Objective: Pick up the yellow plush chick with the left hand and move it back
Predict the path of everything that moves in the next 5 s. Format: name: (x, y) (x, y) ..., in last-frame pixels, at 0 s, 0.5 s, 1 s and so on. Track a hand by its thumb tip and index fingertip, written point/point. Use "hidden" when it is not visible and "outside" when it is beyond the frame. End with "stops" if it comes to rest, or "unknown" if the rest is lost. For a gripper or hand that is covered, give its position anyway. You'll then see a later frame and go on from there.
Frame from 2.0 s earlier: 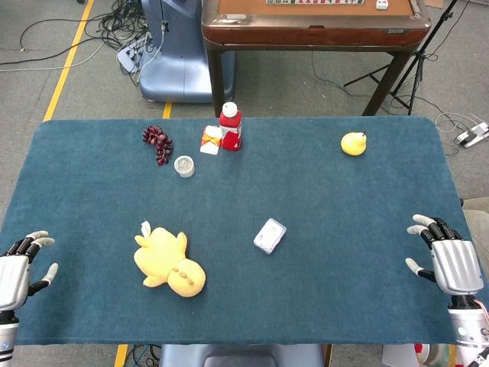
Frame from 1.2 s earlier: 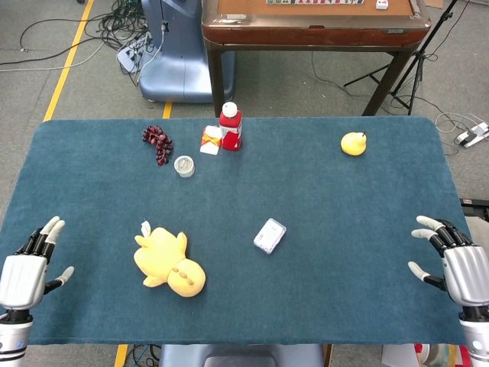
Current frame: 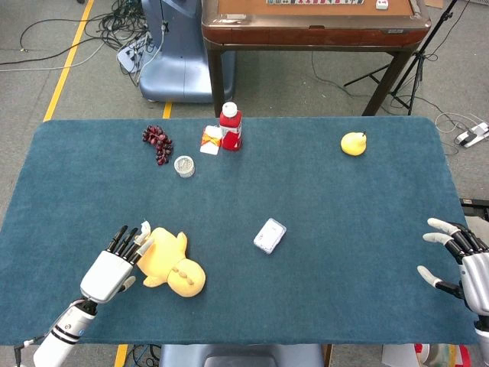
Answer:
yellow plush chick: (169, 261) (173, 260) (184, 251) (195, 243) (206, 236) (214, 231) (221, 225) stops
left robot hand: (134, 278)/(152, 240) (152, 281)/(176, 243) (168, 266)/(191, 227) (185, 251)/(209, 212) (209, 238)/(234, 198) (228, 235)/(253, 196) (228, 234)/(252, 194) (210, 259)/(237, 218) (222, 273)/(250, 232) (236, 270)/(263, 229) (239, 258)/(264, 217)
right robot hand: (419, 268)/(424, 237) (420, 268)/(425, 236) (422, 268)/(427, 237) (423, 267)/(428, 236) (424, 267)/(429, 236) (428, 267)/(435, 236) (434, 268)/(443, 236) (435, 268)/(445, 236) (445, 268)/(457, 236) (455, 268)/(471, 236) (460, 268)/(477, 236)

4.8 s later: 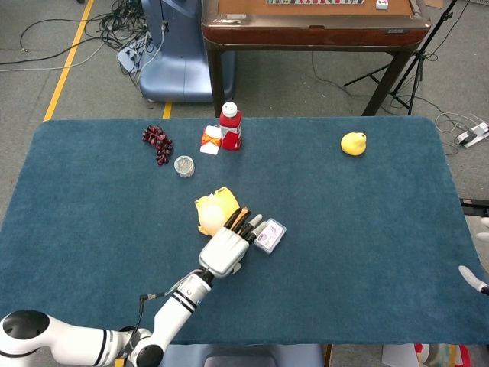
yellow plush chick: (222, 224) (219, 219) (216, 211) (213, 202) (214, 200) (215, 200) (216, 202) (218, 203) stops
left robot hand: (241, 264)/(267, 223) (236, 250)/(259, 208) (231, 236)/(251, 194) (231, 225)/(249, 183) (241, 222)/(259, 180) (251, 223)/(269, 180) (241, 228)/(260, 185) (222, 234)/(241, 192) (220, 234)/(237, 195) (234, 237)/(251, 198) (244, 236)/(261, 196)

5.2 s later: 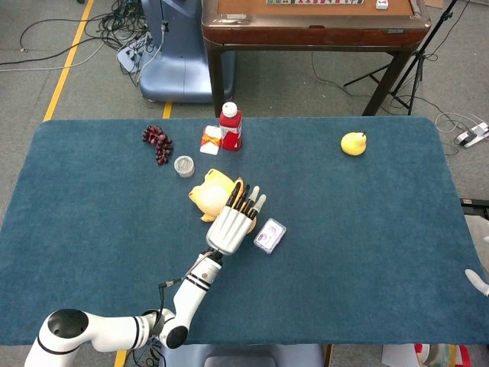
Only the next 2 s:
left robot hand: (248, 236)/(264, 196) (225, 236)/(243, 194) (189, 242)/(205, 199) (139, 246)/(149, 211) (93, 259)/(97, 230)
right robot hand: (467, 271)/(484, 239) (461, 270)/(478, 239) (452, 268)/(466, 237) (438, 266)/(447, 235) (425, 265)/(431, 234)

